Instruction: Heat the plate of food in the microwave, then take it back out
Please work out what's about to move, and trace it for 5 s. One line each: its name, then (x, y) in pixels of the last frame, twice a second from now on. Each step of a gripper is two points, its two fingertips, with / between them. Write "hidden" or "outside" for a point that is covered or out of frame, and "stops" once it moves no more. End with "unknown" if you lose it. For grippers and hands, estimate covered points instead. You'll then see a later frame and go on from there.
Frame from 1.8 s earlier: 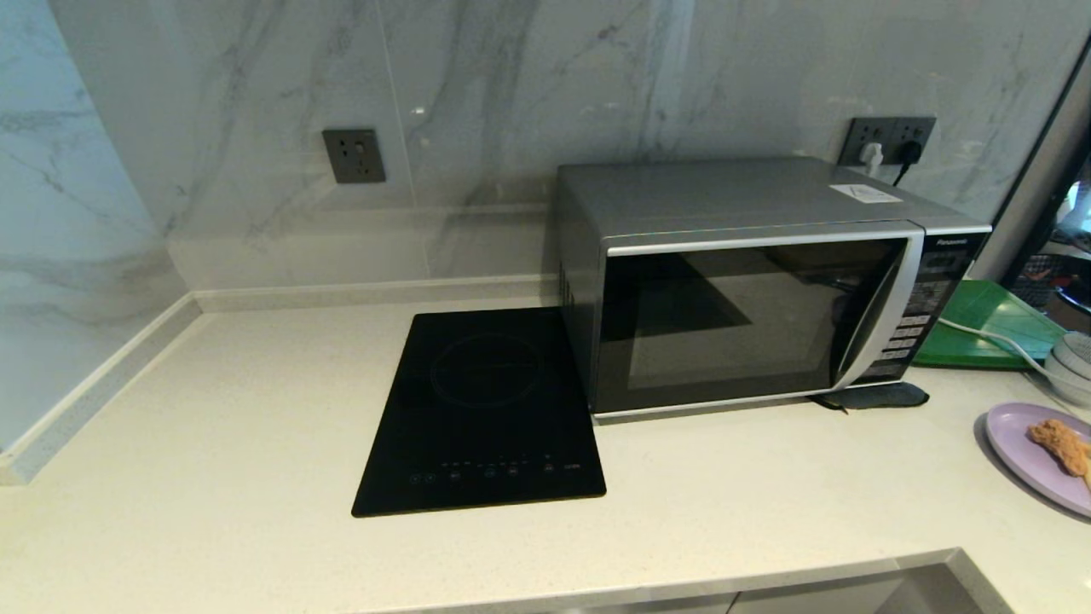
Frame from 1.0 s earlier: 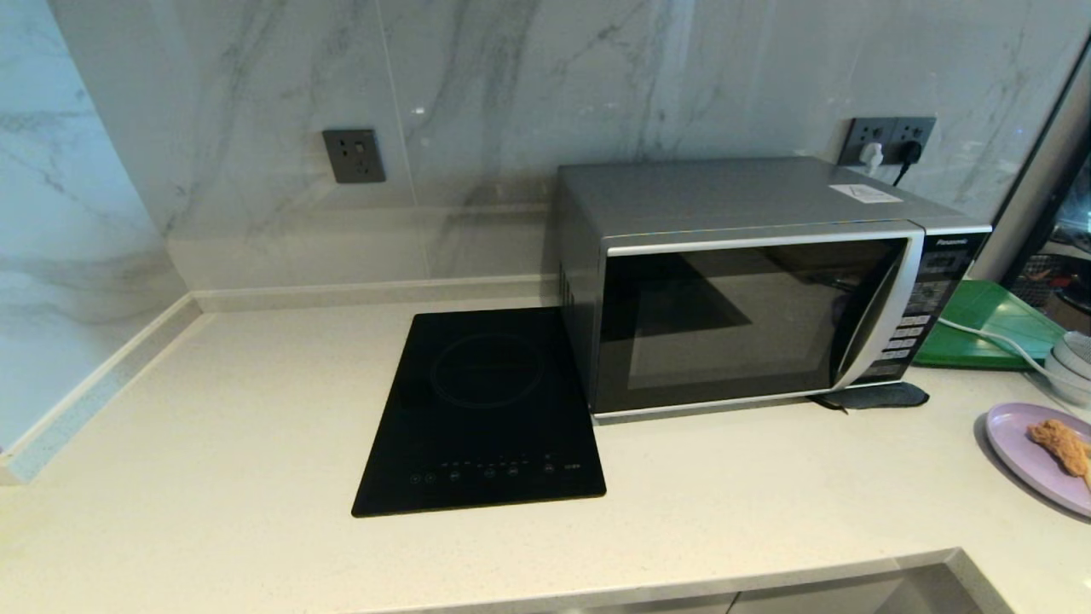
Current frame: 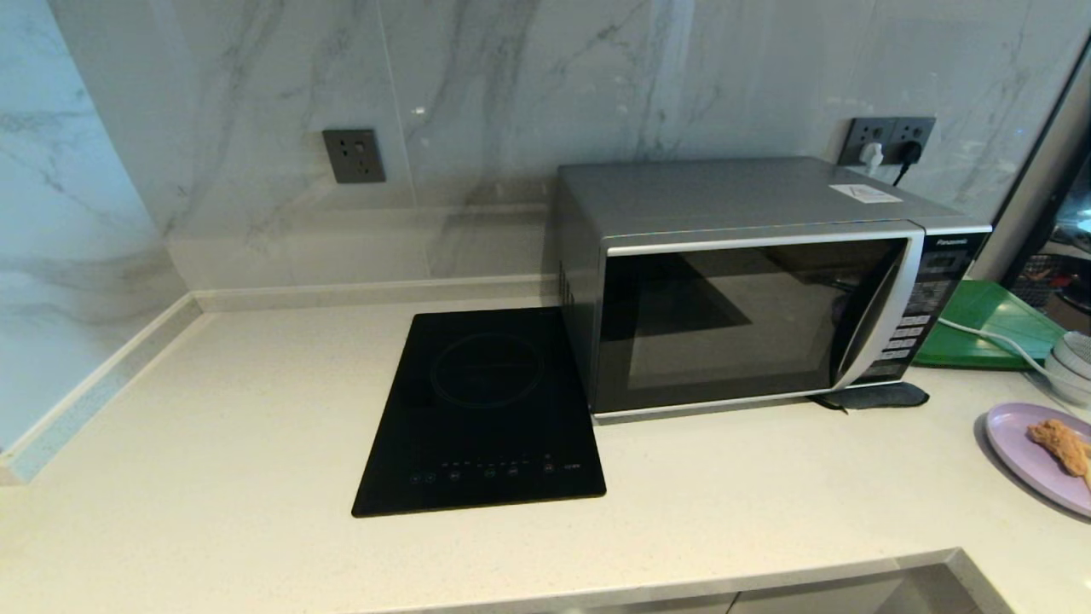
robot's right gripper: outside outside outside outside (1041, 352)/outside (980, 310)/outside (914, 315)/(1023, 324) (883, 318)/(982, 326) (870, 323)/(962, 332) stops

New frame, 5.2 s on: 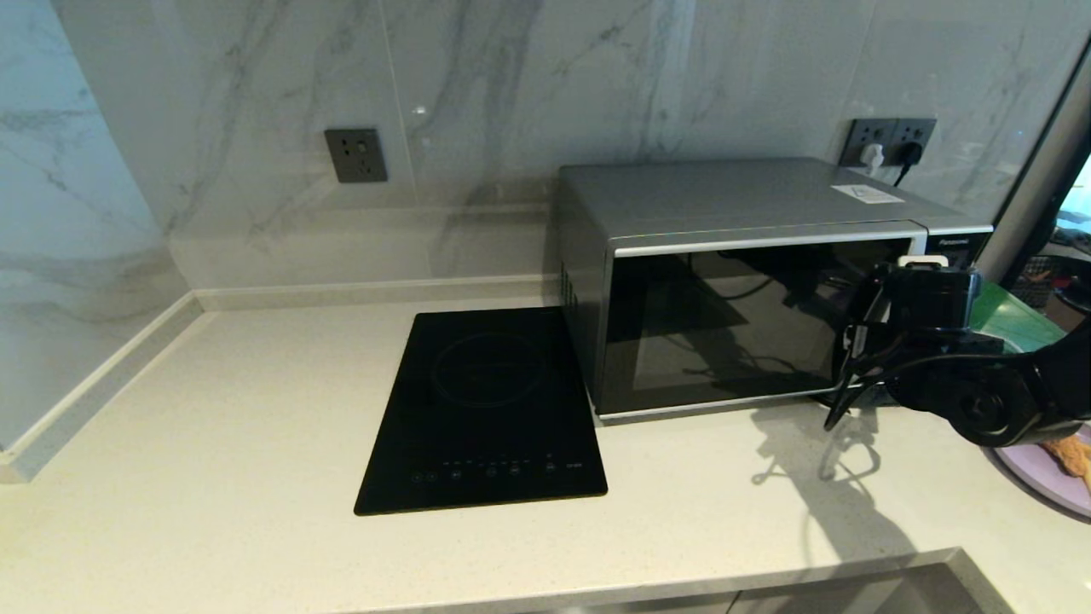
microwave door: (748, 322) (752, 322) (752, 322) (752, 322) (752, 322) (752, 322) (752, 322) (754, 322) (757, 323) (763, 327) (768, 334)
robot's right gripper: (876, 330)/(962, 340) (881, 335)/(970, 348) (883, 330)/(974, 343) (878, 331)/(966, 344) (875, 344)/(964, 359) (873, 345)/(961, 359) (874, 340)/(945, 351) (886, 339)/(928, 346) (892, 338)/(935, 346) (909, 354)/(929, 357) (917, 363)/(938, 367)

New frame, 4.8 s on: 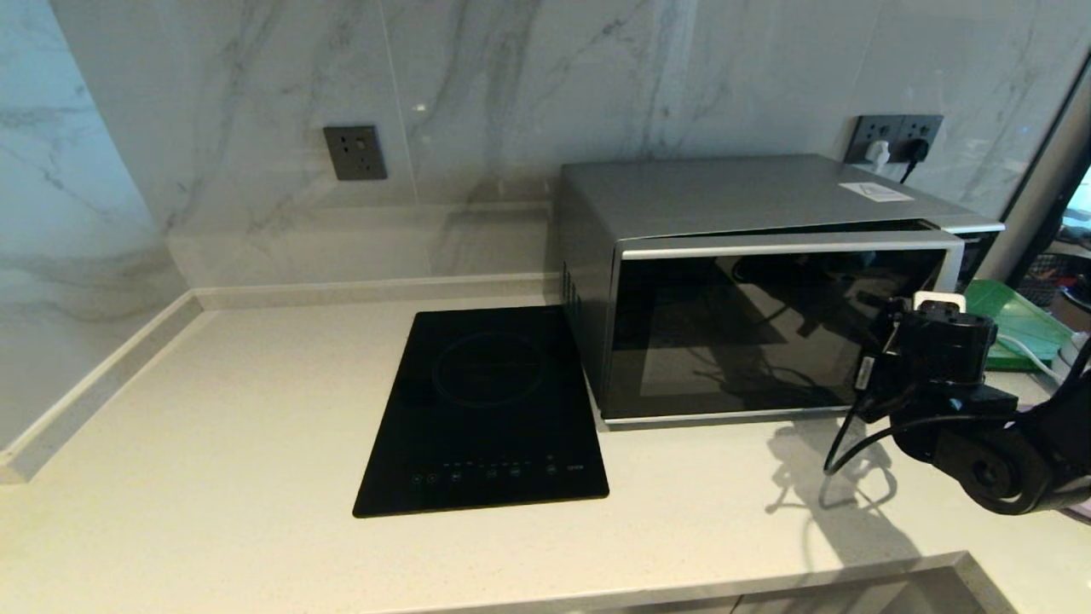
microwave door: (767, 333) (771, 335) (774, 338) (779, 343) (781, 345) (781, 345) (781, 345) (781, 345) (784, 347) (806, 376) (821, 417)
green tray: (979, 324) (979, 324) (979, 324) (985, 322) (1009, 308) (1039, 256) hidden hidden hidden hidden hidden
robot's right gripper: (914, 361)/(934, 365) (921, 362)/(942, 366) (914, 361)/(973, 372) (939, 333)/(1030, 353) (1038, 217)/outside (1046, 146)/outside (918, 214)/(920, 215) (901, 224)/(903, 224) (913, 240)/(915, 241) (938, 280)/(941, 280) (1014, 347)/(1017, 348)

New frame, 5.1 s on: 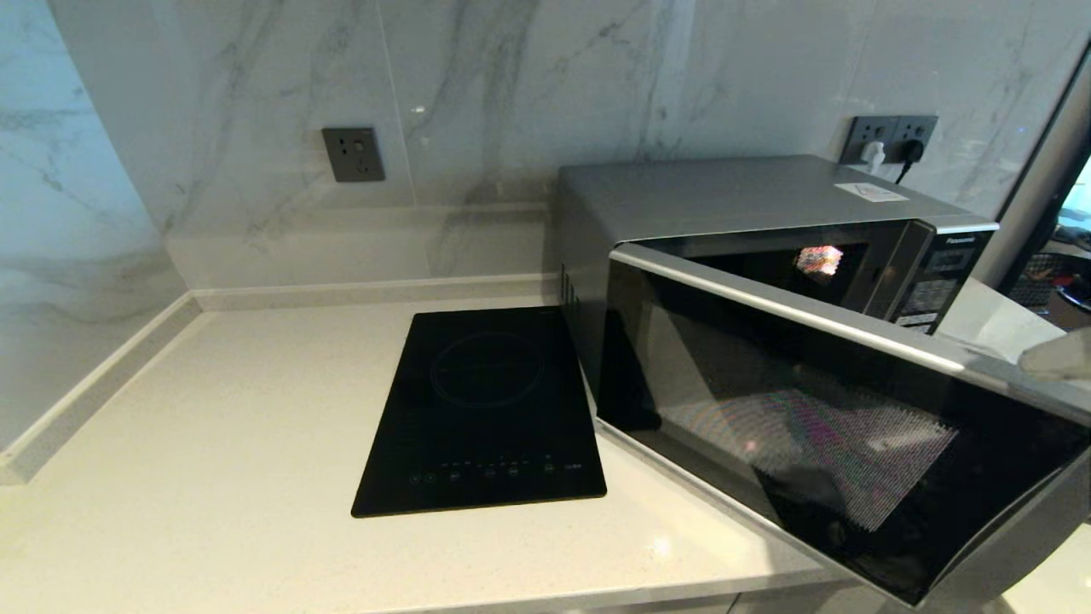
microwave door: (823, 423) (814, 453) (799, 472) (778, 485) (755, 495) (732, 502) (687, 508) (693, 507) (697, 507) (689, 508) (689, 508)
robot's right gripper: (1032, 363)/(1035, 364) outside (1088, 475)/outside (1076, 533)/(1078, 533) (1022, 553)/(1023, 553) (954, 584)/(955, 584) outside (918, 440)/(921, 441) (1049, 324)/(1052, 325) outside outside

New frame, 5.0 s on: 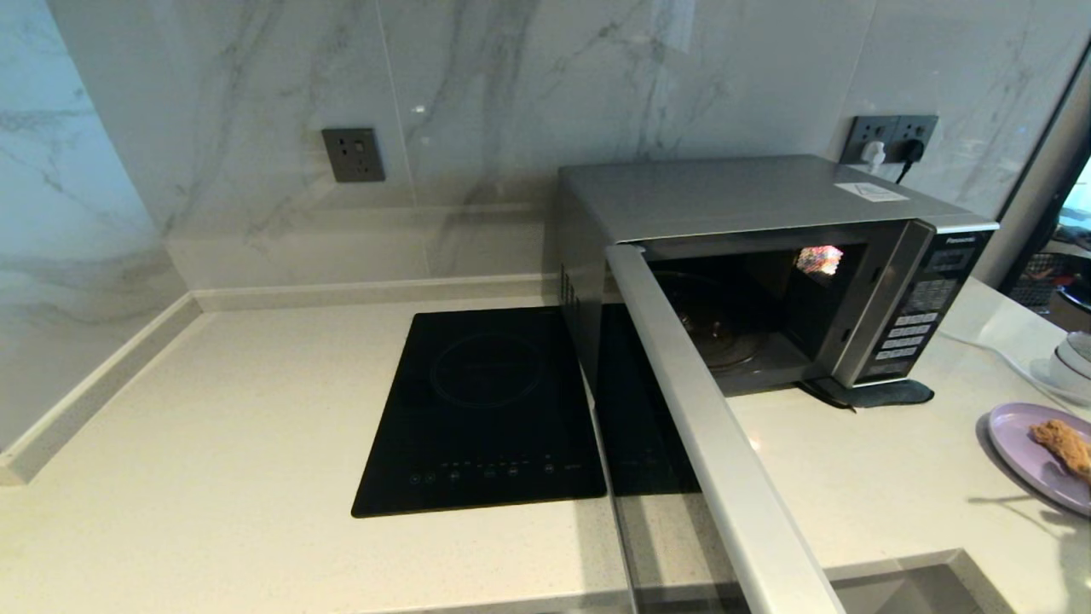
robot's right gripper: outside outside outside (1070, 441)/outside (1074, 456)/outside outside outside outside outside outside outside

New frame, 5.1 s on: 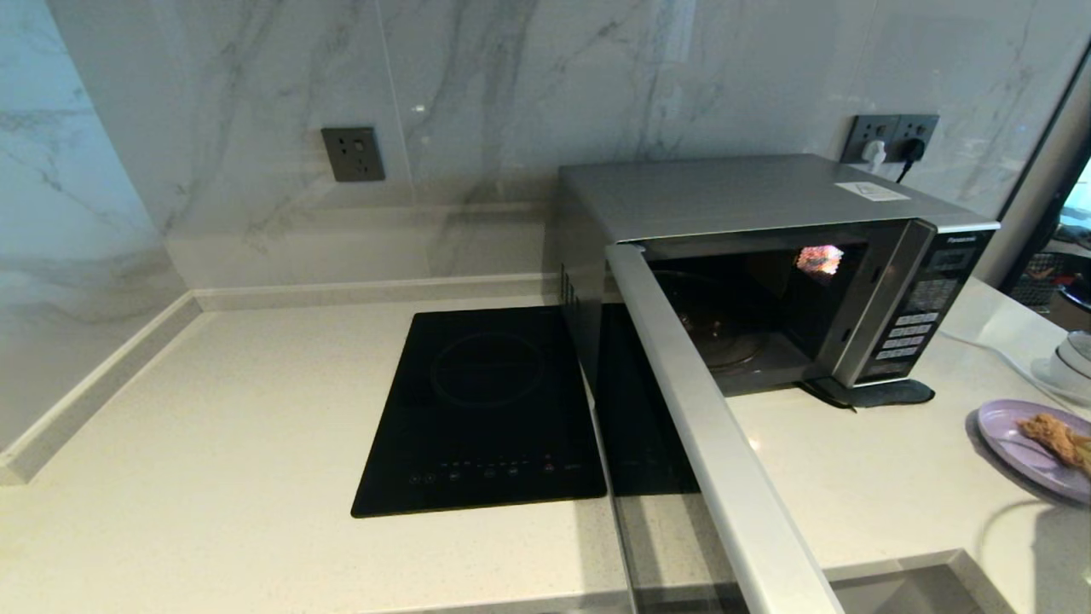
purple plate of chicken and fries: (1064, 457) (1067, 457) (1073, 450) (1078, 423) (1083, 393) (1069, 379) (1030, 401) (990, 415) (915, 403) (830, 368) (770, 325)
robot's right gripper: outside outside outside outside outside outside outside outside (1016, 425)/(1018, 426) (919, 381)/(920, 382) (838, 347)/(840, 348)

